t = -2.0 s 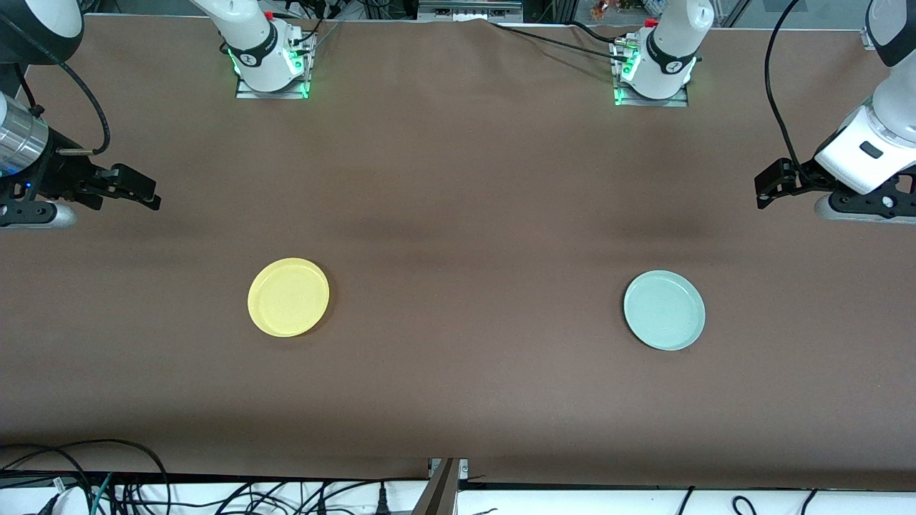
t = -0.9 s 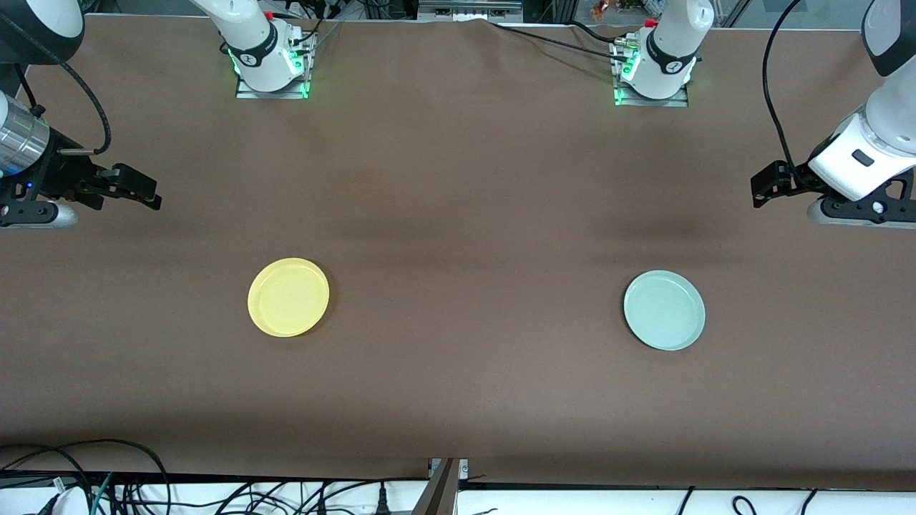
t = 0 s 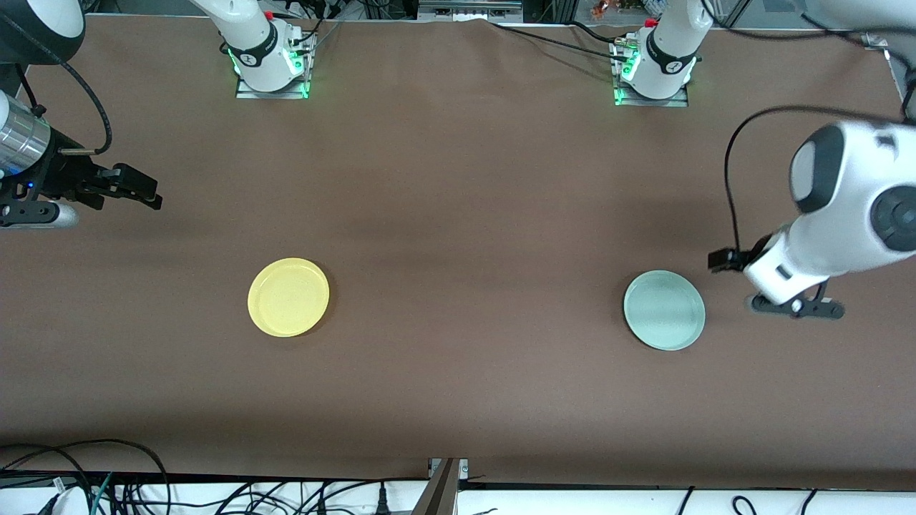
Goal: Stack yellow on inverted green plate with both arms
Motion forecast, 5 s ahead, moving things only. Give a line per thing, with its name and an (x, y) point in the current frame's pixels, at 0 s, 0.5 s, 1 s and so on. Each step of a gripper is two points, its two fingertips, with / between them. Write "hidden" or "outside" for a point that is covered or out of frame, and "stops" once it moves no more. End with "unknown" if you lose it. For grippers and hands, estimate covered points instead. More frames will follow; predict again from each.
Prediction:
pale green plate: (664, 310) (664, 310) (664, 310) (664, 311) (666, 312) (669, 310) (663, 307) (645, 291) (604, 272) (575, 261) (551, 252)
robot's left gripper: (714, 268)/(763, 272) (702, 307)/(745, 322) (682, 319)/(718, 336) (686, 323)/(706, 333) (694, 328)/(698, 331) (701, 325)/(704, 327) (695, 316)/(699, 319) (661, 300)/(664, 302) (609, 276)/(610, 277) (556, 249)/(557, 249) (540, 239)/(541, 239)
robot's right gripper: (104, 204)/(157, 204) (104, 204)/(157, 204) (106, 200)/(159, 199) (112, 199)/(167, 196) (112, 199)/(167, 196) (109, 203)/(164, 200) (109, 204)/(164, 200) (114, 209)/(167, 206) (163, 253)/(209, 252) (211, 294)/(250, 292) (235, 300)/(270, 297)

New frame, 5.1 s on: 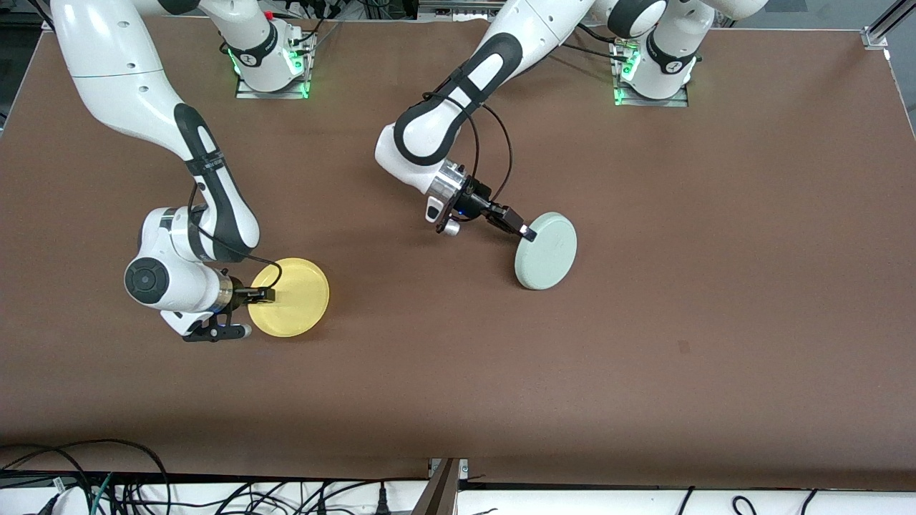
pale green plate: (545, 250) (533, 262) stops
yellow plate: (288, 298) (292, 298) (312, 312) (388, 304) (480, 271) (523, 254) (532, 253) stops
robot's left gripper: (534, 237)/(535, 237) (494, 244)/(515, 248) (490, 269)/(533, 271) (628, 303)/(680, 308) (752, 285)/(812, 292) (783, 228)/(848, 234) (778, 206)/(840, 210) (777, 206)/(839, 211) (769, 206)/(832, 212) stops
robot's right gripper: (238, 300)/(269, 298) (254, 298)/(256, 298) (273, 304)/(274, 304) (344, 291)/(345, 291) (448, 253)/(449, 254) (495, 230)/(496, 230) (495, 241)/(495, 242) (503, 235)/(504, 236) (489, 247)/(513, 259) (421, 270)/(452, 293) (306, 274)/(336, 304)

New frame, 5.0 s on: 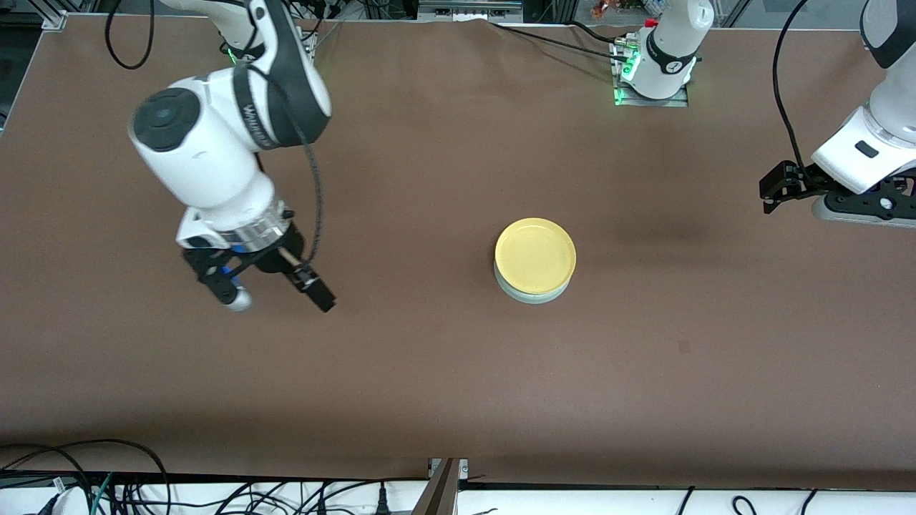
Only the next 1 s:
robot's right gripper: (295, 275)/(326, 306) (211, 256)/(249, 280) (134, 201)/(182, 211)

